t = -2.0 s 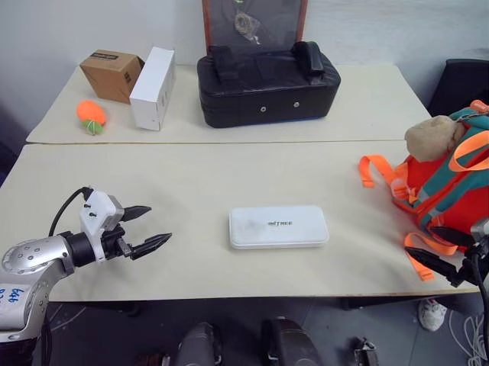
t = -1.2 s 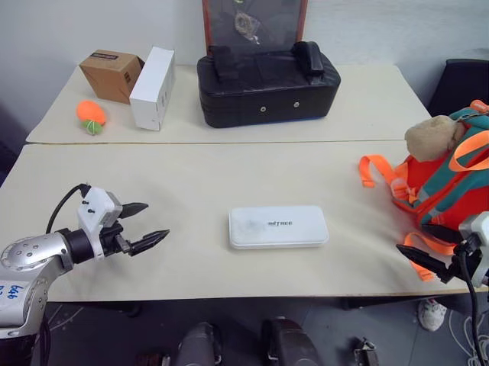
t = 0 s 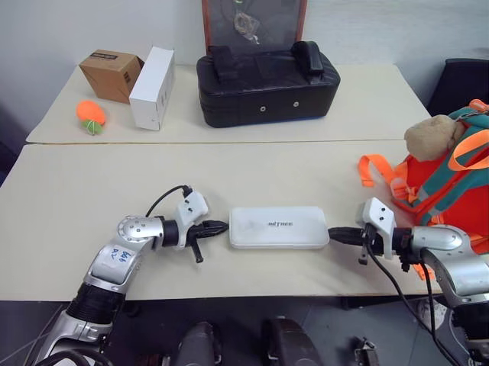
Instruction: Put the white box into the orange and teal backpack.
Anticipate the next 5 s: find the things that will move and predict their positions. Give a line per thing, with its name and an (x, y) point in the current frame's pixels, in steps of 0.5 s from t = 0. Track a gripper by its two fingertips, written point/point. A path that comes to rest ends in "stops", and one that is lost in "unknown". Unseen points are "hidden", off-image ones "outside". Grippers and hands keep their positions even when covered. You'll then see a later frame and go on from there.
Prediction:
flat white box with logo: (279, 227) (279, 227) (279, 227) (282, 223) (281, 216) (283, 197) (268, 159) (268, 162) (246, 141) (223, 116) (233, 116)
orange and teal backpack: (455, 180) (455, 180) (455, 180) (455, 180) (455, 180) (455, 180) (455, 180) (458, 177) (431, 171) (395, 166) (365, 184)
beige plush keychain: (433, 138) (433, 138) (433, 138) (433, 138) (433, 138) (433, 138) (433, 138) (439, 133) (389, 136) (323, 145) (311, 182)
left gripper: (228, 227)/(228, 224) (216, 232)/(213, 232) (236, 226)/(227, 233) (251, 220)/(242, 226) (255, 215)/(249, 219) (254, 201)/(250, 205) (242, 178)/(238, 182) (244, 181)/(241, 185) (226, 161)/(223, 165) (206, 137)/(203, 142) (205, 144)/(201, 146)
right gripper: (328, 233)/(329, 230) (328, 231)/(330, 228) (329, 228)/(329, 225) (328, 231)/(330, 228) (326, 236)/(327, 232) (327, 240)/(329, 237) (423, 243)/(454, 228) (413, 179)/(448, 172) (378, 186)/(399, 182) (344, 206)/(353, 202) (352, 237)/(358, 231)

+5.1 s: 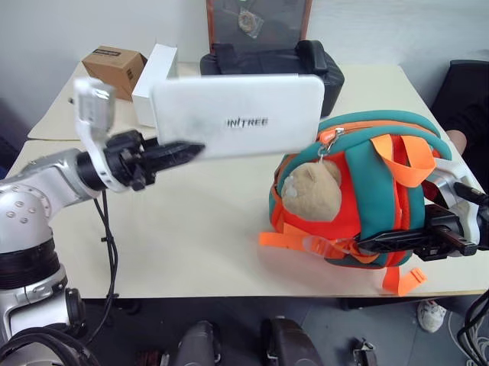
flat white box with logo: (237, 117) (262, 153) (281, 169) hidden hidden hidden hidden hidden hidden hidden hidden
orange and teal backpack: (359, 189) (363, 189) (365, 190) (363, 191) (355, 190) (356, 188) (353, 187) (344, 192) (336, 194) (342, 198) (348, 200)
beige plush keychain: (312, 191) (322, 191) (325, 199) (304, 186) (286, 172) (296, 191) (291, 186) (233, 161) (232, 212) (231, 209) (237, 212)
left gripper: (206, 146)/(201, 148) (233, 179)/(227, 168) (271, 191)/(267, 173) (313, 197)/(312, 173) (272, 191)/(267, 149) (288, 198)/(282, 156) (287, 195)/(284, 172) (226, 161)/(223, 148) (228, 213)/(227, 203) (225, 210)/(224, 199) (231, 213)/(231, 203)
right gripper: (356, 244)/(361, 238) (357, 244)/(362, 238) (351, 244)/(356, 238) (338, 246)/(343, 241) (330, 243)/(335, 238) (326, 237)/(331, 233) (323, 236)/(329, 231) (327, 243)/(333, 239) (330, 251)/(335, 246) (335, 261)/(340, 255) (331, 264)/(336, 259)

